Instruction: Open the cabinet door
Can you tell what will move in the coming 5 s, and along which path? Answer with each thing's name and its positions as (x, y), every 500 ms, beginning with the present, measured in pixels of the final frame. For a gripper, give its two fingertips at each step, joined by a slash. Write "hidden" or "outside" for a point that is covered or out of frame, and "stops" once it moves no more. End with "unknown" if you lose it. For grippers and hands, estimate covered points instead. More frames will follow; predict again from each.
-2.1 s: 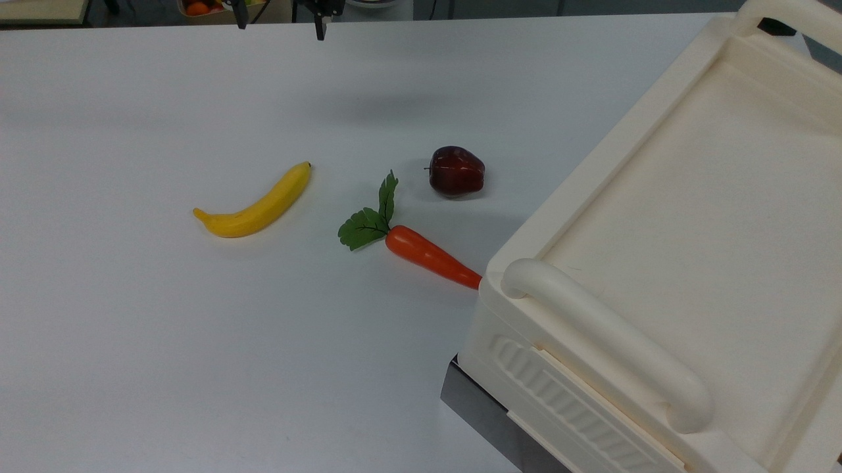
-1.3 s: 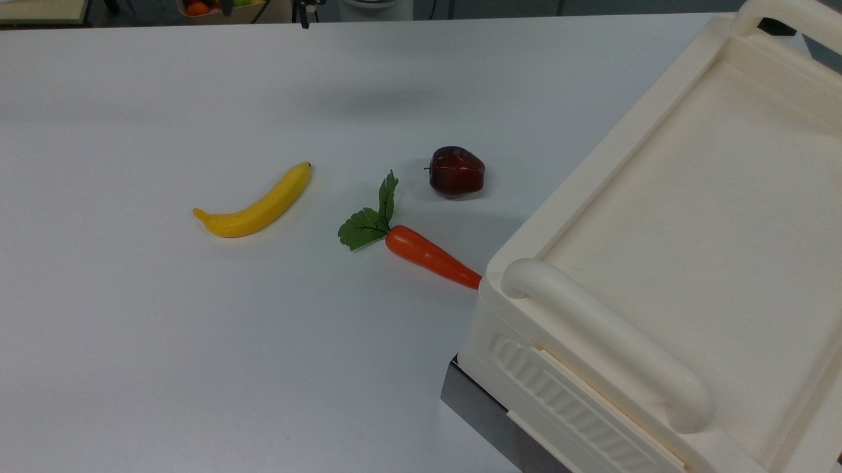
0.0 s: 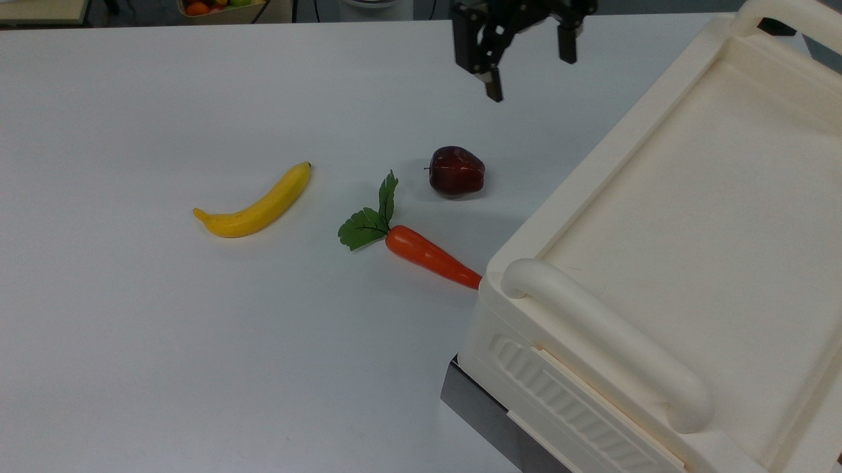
cream cabinet door with copper handle: hidden hidden hidden hidden (573, 192) (565, 184) (553, 177) (548, 173) (545, 172) (542, 171) (532, 170)
gripper: (501, 96)/(569, 61) (574, 116)/(629, 75) (608, 143)/(646, 111) (627, 135)/(642, 121) (625, 126)/(633, 119) (611, 117)/(620, 110) (564, 89)/(584, 73) (493, 53)/(545, 18) (531, 16)/outside (583, 8)/outside (628, 52)/(709, 17)

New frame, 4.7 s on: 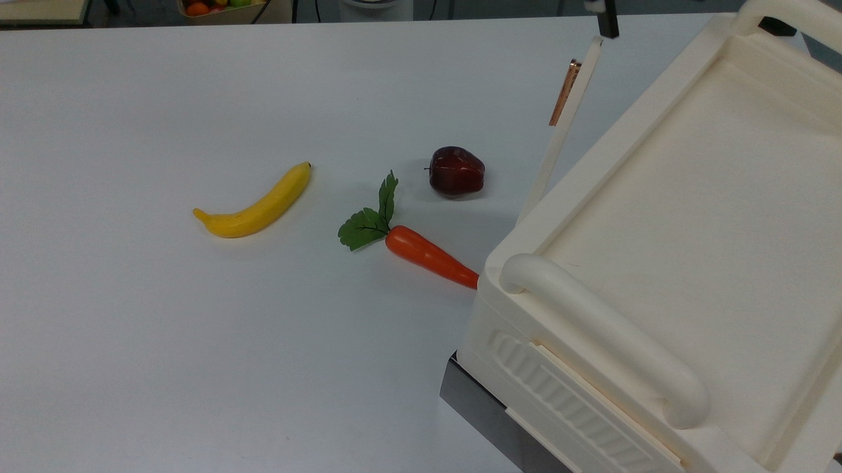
cream cabinet door with copper handle: (541, 171) (523, 169) (489, 173) (401, 201) (368, 237) (389, 205) (380, 214) stops
gripper: (615, 32)/outside (625, 57)/(704, 23) (536, 72)/(617, 48) (351, 86)/(443, 82) (324, 90)/(414, 88) (319, 118)/(407, 116) (311, 132)/(398, 130) (307, 99)/(386, 99) (286, 49)/(357, 53) (269, 30)/(340, 37) (265, 26)/(337, 32)

